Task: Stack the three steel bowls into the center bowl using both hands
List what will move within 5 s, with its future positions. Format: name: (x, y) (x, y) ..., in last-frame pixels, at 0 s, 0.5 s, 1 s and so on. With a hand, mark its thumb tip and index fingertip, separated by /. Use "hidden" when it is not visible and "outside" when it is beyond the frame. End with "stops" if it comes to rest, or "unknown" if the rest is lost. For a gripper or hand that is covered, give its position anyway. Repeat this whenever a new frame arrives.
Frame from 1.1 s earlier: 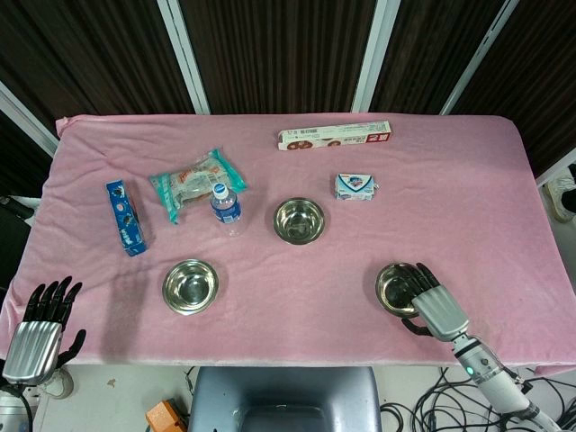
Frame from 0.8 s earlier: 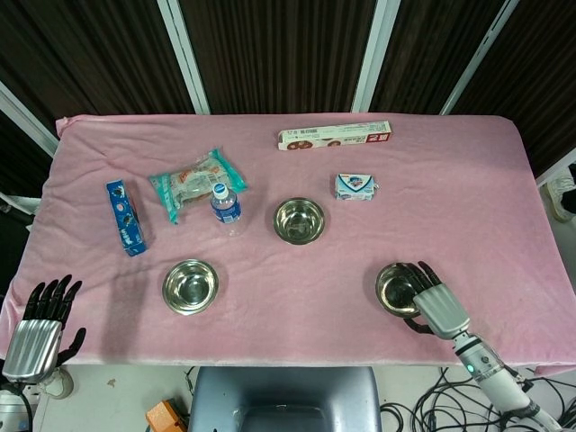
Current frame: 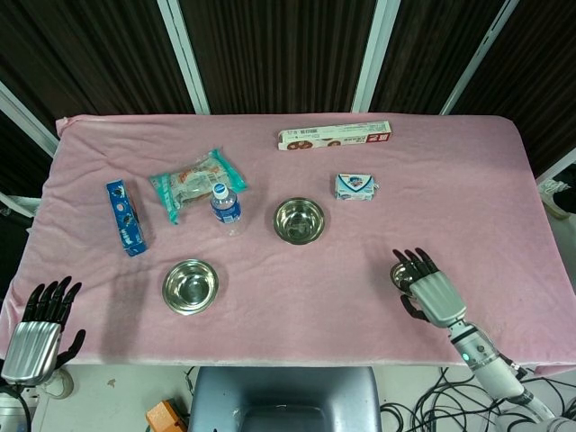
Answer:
steel bowl: (418, 280) (405, 213) (318, 196) (293, 217) (295, 223) stops
steel bowl: (190, 286) (190, 286) (190, 286) (190, 286) (190, 286) (190, 286) (190, 286) (199, 282) (228, 277) (275, 240) (287, 219)
left robot hand: (83, 330)/(79, 283) (79, 329)/(76, 282) (75, 327)/(70, 279) (77, 329)/(73, 282) (84, 330)/(82, 283) (119, 329)/(125, 283) (172, 318)/(183, 282) (192, 307)/(199, 290) (214, 297)/(218, 285) (256, 256)/(259, 244) (274, 234)/(275, 220)
right robot hand: (403, 296)/(402, 282) (384, 229)/(383, 212) (301, 216)/(294, 197) (287, 234)/(277, 217) (340, 250)/(318, 214) (436, 291)/(426, 244) (501, 321)/(507, 271) (511, 323)/(520, 271) (524, 325)/(537, 274) (534, 332)/(548, 280) (545, 333)/(561, 282)

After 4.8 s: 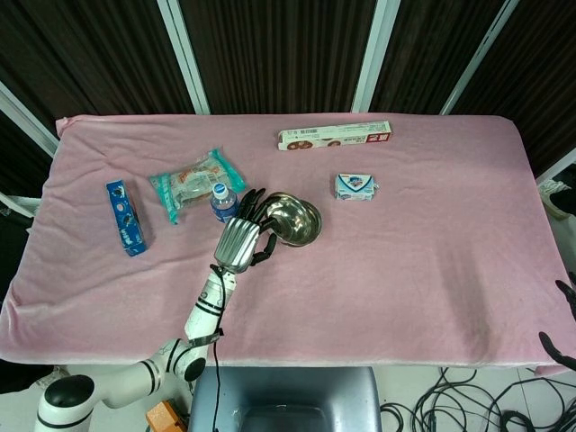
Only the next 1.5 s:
steel bowl: (285, 217) (290, 221) (295, 223) (295, 223)
left robot hand: (274, 234)/(275, 220) (274, 234)/(275, 220) (284, 262)/(291, 219) (132, 289)/(132, 243)
right robot hand: (541, 333)/(556, 282) (551, 334)/(569, 282) (544, 334)/(561, 282) (523, 331)/(538, 279)

